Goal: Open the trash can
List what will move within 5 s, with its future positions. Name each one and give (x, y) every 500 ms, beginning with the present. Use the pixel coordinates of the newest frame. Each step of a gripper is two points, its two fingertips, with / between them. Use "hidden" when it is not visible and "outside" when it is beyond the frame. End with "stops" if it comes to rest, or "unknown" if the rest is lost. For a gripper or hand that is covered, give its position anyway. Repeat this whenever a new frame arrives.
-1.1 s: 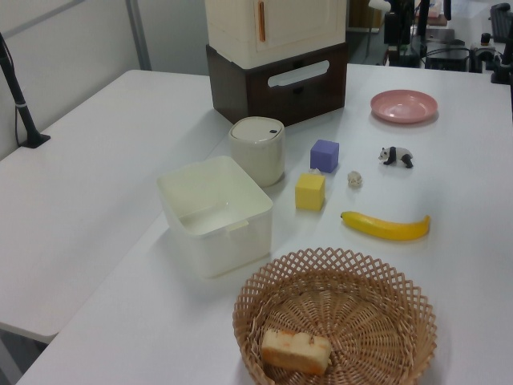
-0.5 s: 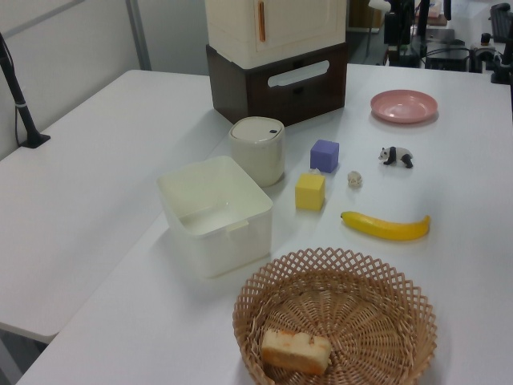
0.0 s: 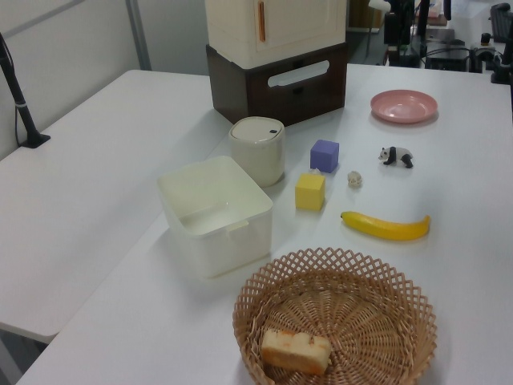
black robot gripper: (393, 64)/(395, 62) (393, 64)/(395, 62) (392, 64)/(394, 62) (388, 63)/(391, 62) (381, 65)/(383, 64) (381, 68)/(383, 67) (376, 69)/(378, 68) (367, 70)/(370, 70) (326, 80)/(329, 79) (290, 93)/(293, 92) (274, 107)/(277, 106)

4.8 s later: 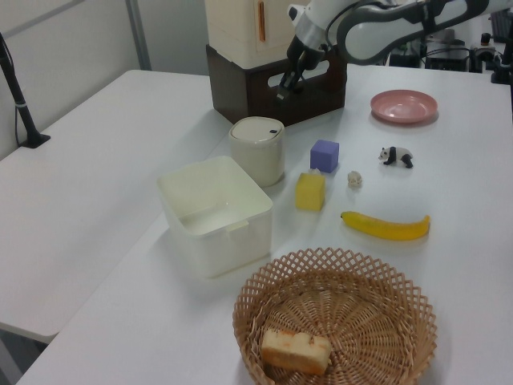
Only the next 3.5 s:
black robot gripper: (278, 100)/(281, 99) (268, 117)/(271, 116) (266, 128)/(269, 127) (264, 128)/(266, 127) (268, 114)/(271, 113) (298, 98)/(301, 97) (342, 86)/(346, 85) (363, 79)/(366, 78)

